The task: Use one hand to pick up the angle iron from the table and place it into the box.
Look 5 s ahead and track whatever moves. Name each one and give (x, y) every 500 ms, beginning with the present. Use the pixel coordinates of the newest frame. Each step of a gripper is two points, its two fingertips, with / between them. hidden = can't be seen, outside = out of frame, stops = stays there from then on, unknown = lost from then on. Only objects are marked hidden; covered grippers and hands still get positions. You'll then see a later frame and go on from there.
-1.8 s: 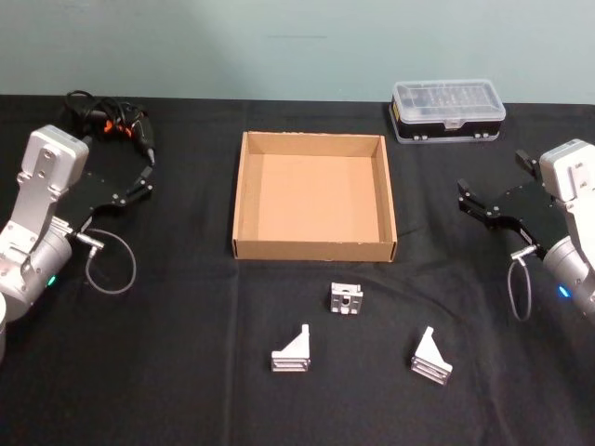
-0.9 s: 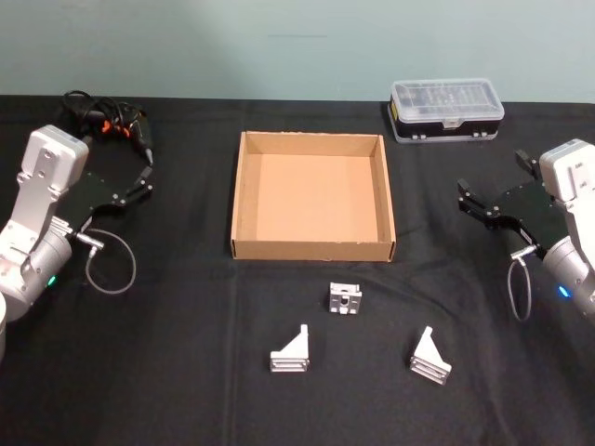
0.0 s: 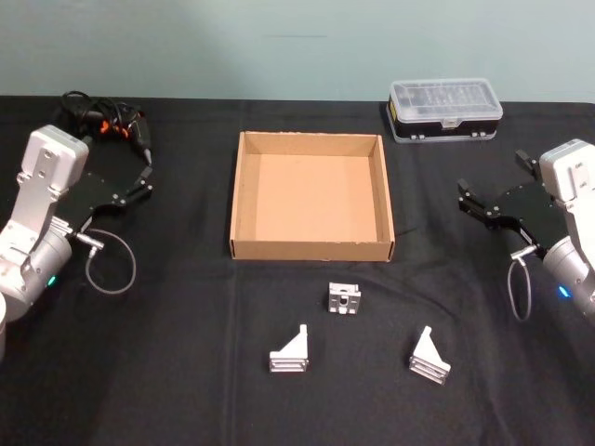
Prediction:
silver triangular angle bracket: (430, 359) (430, 359) (430, 359) (430, 359) (430, 359) (430, 359) (430, 359) (430, 359) (430, 359) (429, 359) (423, 343)
robot's right gripper: (463, 186)/(517, 157) (466, 177)/(522, 148) (467, 163)/(521, 129) (439, 219)/(480, 177) (412, 316)/(439, 266) (425, 355)/(444, 298) (422, 370)/(438, 311) (418, 375)/(434, 316) (411, 380)/(427, 322) (413, 372)/(424, 329) (412, 362)/(420, 330)

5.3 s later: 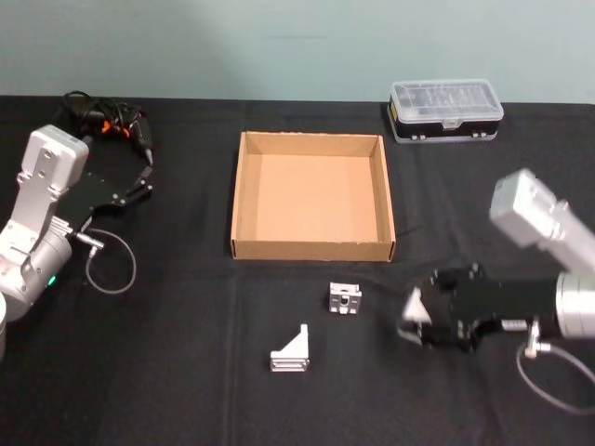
silver triangular angle bracket: (416, 320) (396, 196) (360, 169) (350, 194) (347, 212) (341, 212) stops
robot's right gripper: (404, 323)/(412, 291) (382, 195)/(397, 166) (348, 171)/(363, 146) (336, 195)/(349, 171) (335, 206)/(352, 175) (346, 190)/(372, 143) (369, 234)/(393, 178) (363, 331)/(372, 267) (358, 329)/(365, 268) (346, 328)/(350, 269) (344, 333)/(346, 276)

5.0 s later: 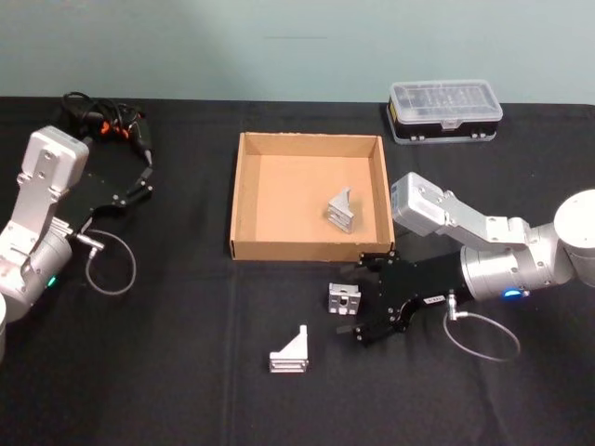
silver square angle bracket with holes: (345, 298) (345, 298) (347, 294) (344, 257) (324, 195) (298, 191) (288, 213) (286, 228) (290, 231) stops
robot's right gripper: (344, 333)/(346, 276) (341, 324)/(343, 289) (346, 308)/(346, 299) (343, 269)/(344, 262) (326, 194)/(327, 188) (289, 199)/(290, 193) (290, 215)/(291, 209) (285, 226)/(288, 204) (295, 212)/(307, 164) (328, 227)/(341, 168) (319, 302)/(326, 240)

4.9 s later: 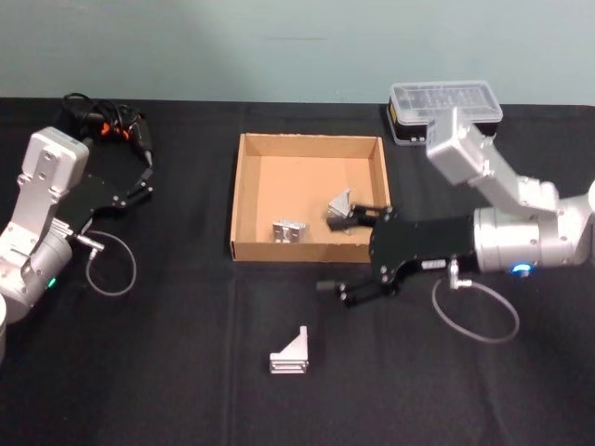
silver triangular angle bracket: (292, 352) (292, 352) (292, 352) (292, 352) (292, 352) (293, 337) (302, 265) (311, 194) (308, 166) (297, 166) (296, 185)
robot's right gripper: (323, 288)/(331, 226) (305, 353)/(308, 289) (306, 378)/(307, 314) (302, 383)/(303, 320) (299, 379)/(300, 326) (296, 368)/(297, 334) (290, 318)/(292, 283) (309, 202)/(320, 172) (311, 176)/(324, 151) (296, 177)/(309, 152) (291, 189)/(310, 151)

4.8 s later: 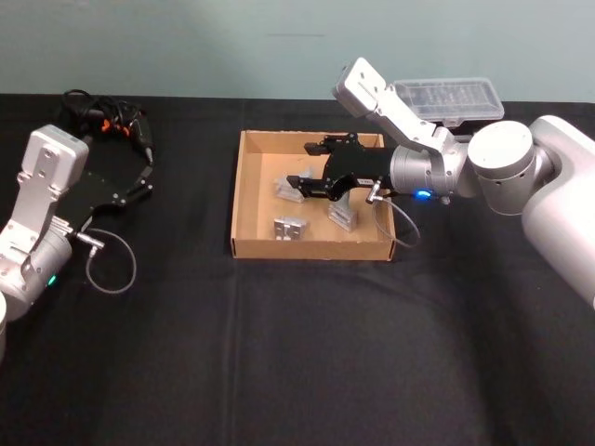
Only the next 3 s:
robot's right gripper: (293, 181)/(308, 153) (290, 187)/(314, 142) (336, 143)/(373, 101) (421, 157)/(470, 124) (430, 189)/(480, 158) stops

